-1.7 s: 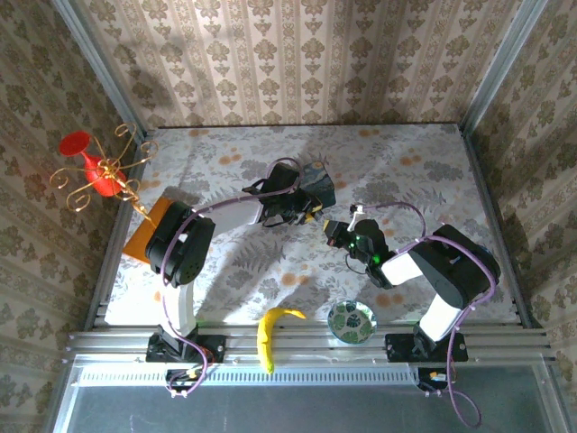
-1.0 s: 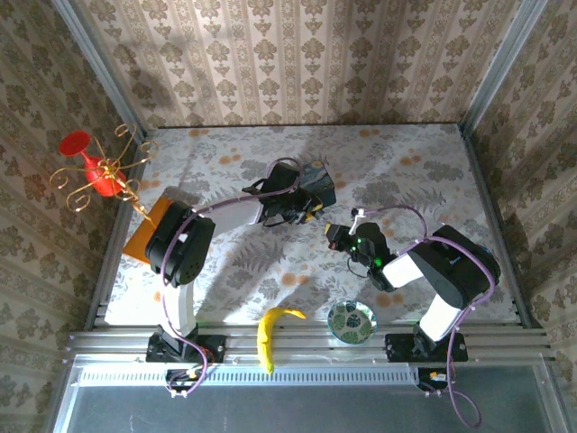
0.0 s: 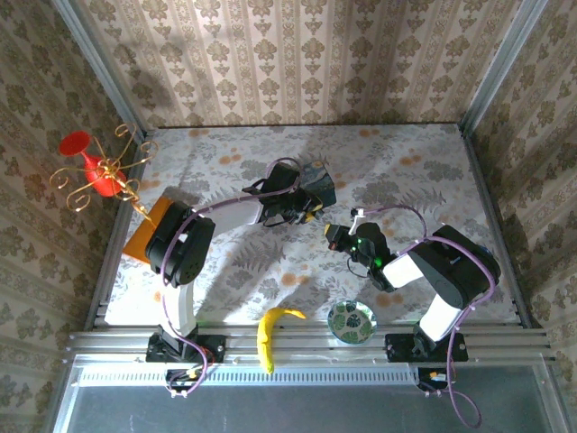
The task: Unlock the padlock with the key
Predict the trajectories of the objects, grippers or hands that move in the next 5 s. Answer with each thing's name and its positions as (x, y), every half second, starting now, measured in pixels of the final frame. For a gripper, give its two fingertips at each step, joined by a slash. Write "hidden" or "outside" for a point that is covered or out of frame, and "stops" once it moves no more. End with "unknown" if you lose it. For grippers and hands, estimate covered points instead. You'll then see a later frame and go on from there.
robot's right gripper: (328, 226)/(328, 226) (328, 224)/(328, 224) (327, 223)/(327, 223) (326, 222)/(326, 222) (324, 222)/(324, 222) (322, 223)/(322, 223) (323, 225)/(323, 225) (319, 225)/(319, 225) stops

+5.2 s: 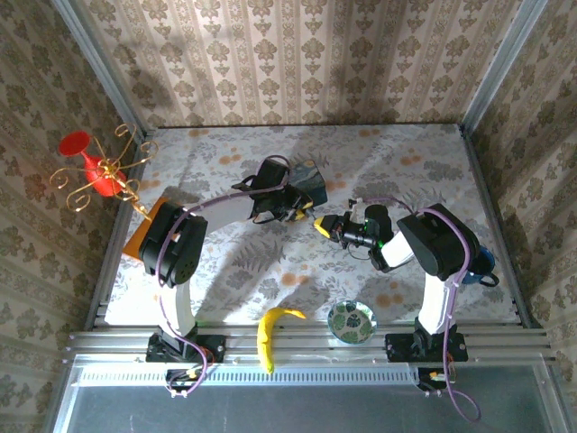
small black padlock: (306, 210) (308, 212) (310, 214) (313, 215) (316, 216) (313, 214) stops
small metal key: (313, 218) (315, 220) (318, 222) (321, 223) (325, 223) (331, 230) (333, 230) (324, 222) stops
dark blue patterned box: (298, 187) (301, 188) (304, 190) (307, 192) (310, 192) (308, 190) stops
robot's right gripper: (316, 223)/(316, 223) (319, 224)/(319, 224) (322, 226)/(322, 226) (326, 227)/(326, 227) (329, 228)/(329, 228) (332, 229)/(332, 229) (339, 235)/(339, 235) (327, 225)/(327, 225) stops

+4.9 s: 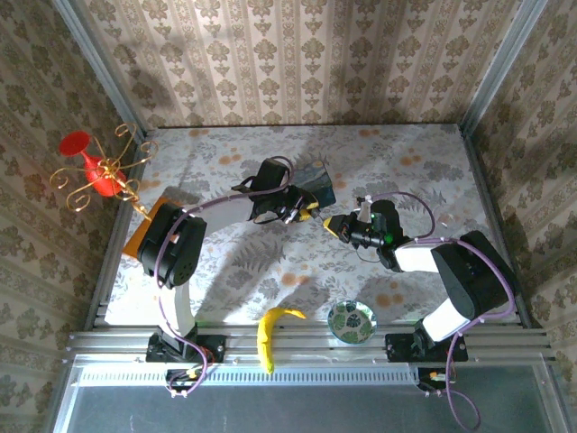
small black padlock: (311, 211) (311, 211) (311, 211) (311, 211) (308, 210) (304, 211) (308, 216) (310, 225) stops
small metal key: (321, 219) (321, 219) (321, 219) (320, 219) (317, 216) (316, 213) (315, 210) (331, 215) (334, 211) (338, 207) (341, 204)
robot's left gripper: (312, 212)/(316, 206) (312, 212)/(317, 206) (313, 212)/(317, 206) (312, 211)/(316, 205) (308, 209)/(313, 203) (305, 212)/(309, 206) (308, 216)/(313, 211) (305, 227)/(321, 209) (304, 202)/(316, 195) (326, 208)/(334, 208) (338, 209)/(345, 210)
robot's right gripper: (325, 223)/(325, 223) (325, 223)/(325, 223) (325, 223)/(325, 223) (324, 224)/(324, 224) (321, 221)/(321, 221) (321, 215)/(321, 215) (319, 215)/(319, 215) (337, 216)/(337, 216) (341, 212)/(341, 212) (346, 201)/(346, 201) (348, 202)/(348, 202)

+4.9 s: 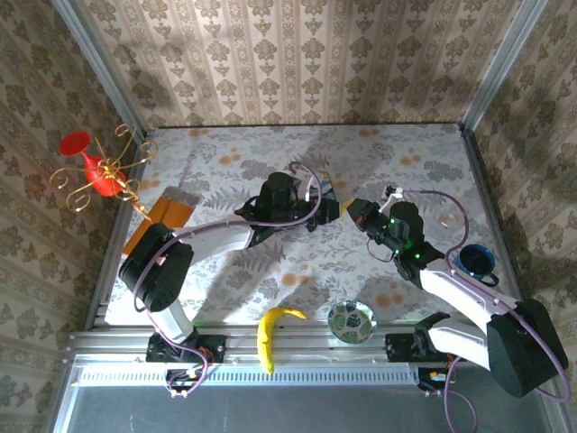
small metal key: (341, 204) (342, 203) (343, 203) (331, 212) (319, 241) (319, 247) stops
robot's left gripper: (337, 208)/(344, 209) (341, 215)/(344, 216) (343, 212)/(344, 212) (325, 213)/(325, 214) (315, 241)/(315, 241) (316, 249)/(316, 250) stops
robot's right gripper: (347, 203)/(347, 203) (348, 202)/(348, 202) (348, 201)/(348, 202) (353, 205)/(362, 211) (337, 224)/(342, 219) (323, 244)/(325, 237) (321, 248)/(322, 244) (322, 251)/(323, 247) (321, 253)/(324, 244) stops

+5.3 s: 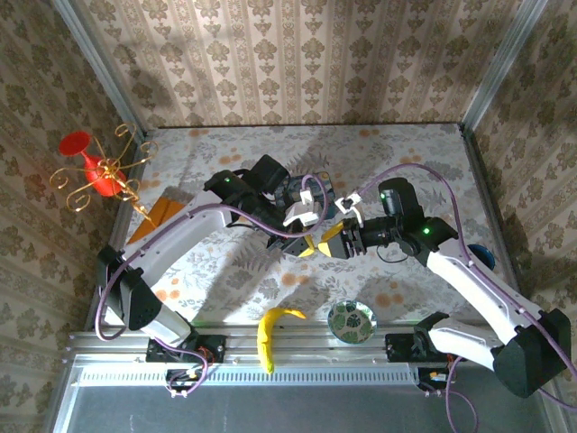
small black padlock: (311, 225) (311, 225) (311, 225) (311, 225) (311, 225) (311, 224) (310, 223) (308, 220) (307, 218) (307, 215) (307, 212)
small metal key: (316, 247) (316, 247) (316, 246) (332, 244) (347, 242) (358, 240) (364, 237) stops
dark blue patterned box: (306, 197) (306, 197) (306, 197) (306, 197) (306, 197) (305, 196) (304, 194) (301, 191) (300, 186) (299, 183) (300, 181)
robot's left gripper: (313, 252)/(313, 252) (313, 252)/(313, 252) (312, 251)/(312, 251) (310, 236)/(311, 248) (287, 206)/(315, 213) (280, 222)/(310, 221) (285, 219)/(311, 219) (277, 214)/(299, 214) (285, 208)/(299, 208) (286, 208)/(301, 209) (293, 201)/(302, 202)
robot's right gripper: (319, 247)/(323, 239) (318, 248)/(320, 244) (320, 247)/(321, 245) (322, 244)/(322, 244) (344, 234)/(344, 234) (366, 239)/(366, 239) stops

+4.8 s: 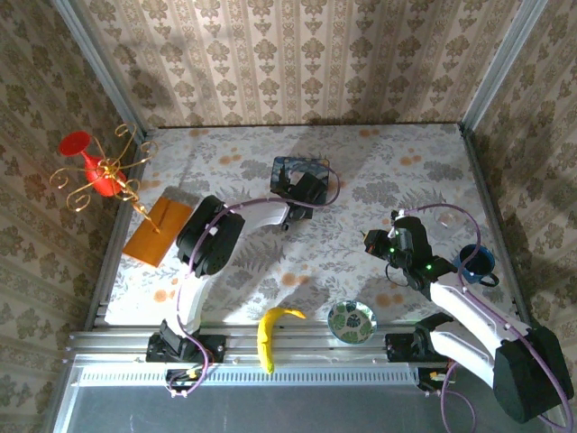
small black padlock: (307, 213) (307, 210) (314, 214) (322, 217) (327, 215) (329, 212) stops
small metal key: (363, 235) (363, 235) (363, 242) (350, 242) (340, 230) (338, 222) (338, 219) stops
dark blue patterned box: (299, 181) (300, 180) (306, 187) (314, 193) (318, 190) (320, 189) stops
robot's left gripper: (290, 203)/(302, 204) (295, 201)/(302, 202) (308, 213)/(315, 211) (322, 218)/(328, 213) (329, 215)/(334, 209) (329, 213)/(334, 207) stops
robot's right gripper: (368, 236)/(368, 236) (368, 236)/(368, 236) (368, 247)/(368, 247) (356, 243)/(356, 243) (340, 231)/(340, 231) (344, 226)/(344, 226) (343, 221)/(343, 221) stops

